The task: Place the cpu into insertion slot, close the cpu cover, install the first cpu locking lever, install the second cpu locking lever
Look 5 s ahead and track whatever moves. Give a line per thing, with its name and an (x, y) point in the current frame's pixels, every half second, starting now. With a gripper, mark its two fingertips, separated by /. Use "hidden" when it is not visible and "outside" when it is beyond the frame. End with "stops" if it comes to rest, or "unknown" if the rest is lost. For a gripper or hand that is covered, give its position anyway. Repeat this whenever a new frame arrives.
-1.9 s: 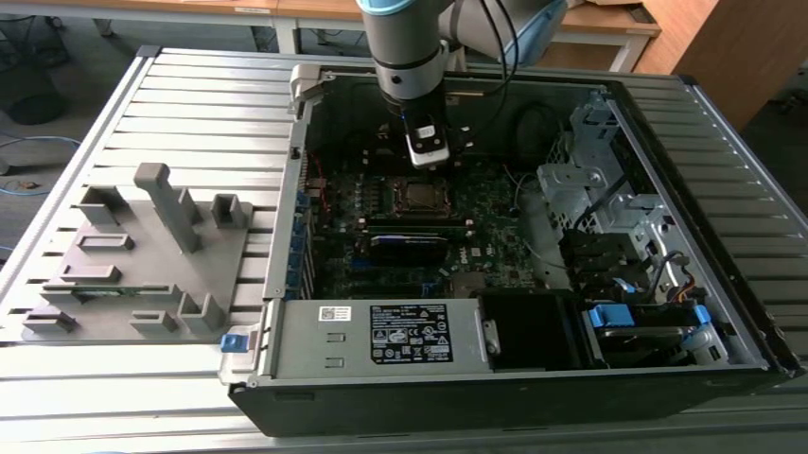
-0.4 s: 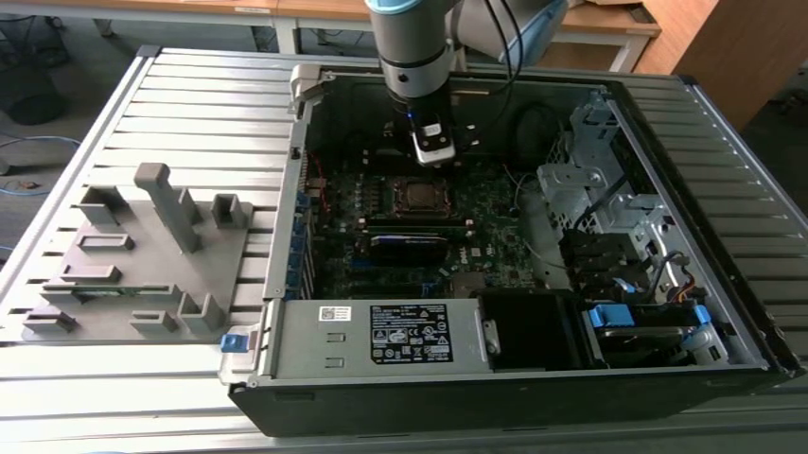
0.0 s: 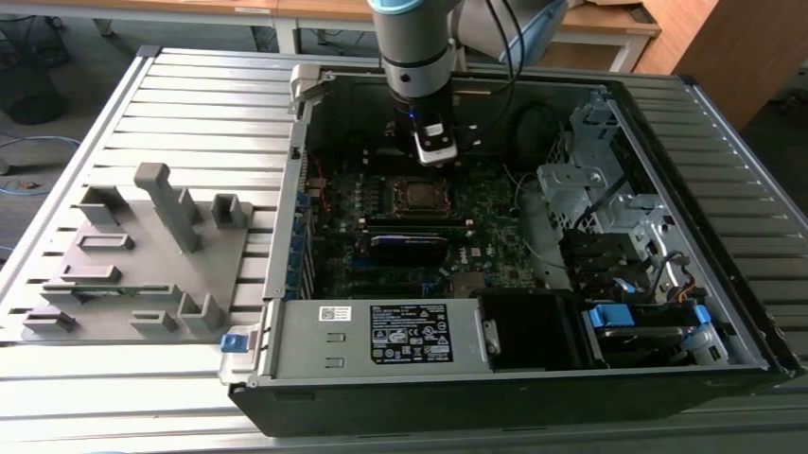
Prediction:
gripper: (434, 176)/(433, 176) (434, 173)/(434, 173) (434, 168)/(434, 168) (435, 163)/(435, 163) (435, 162)/(435, 162) (430, 163)/(430, 163) (423, 164)/(422, 164) stops

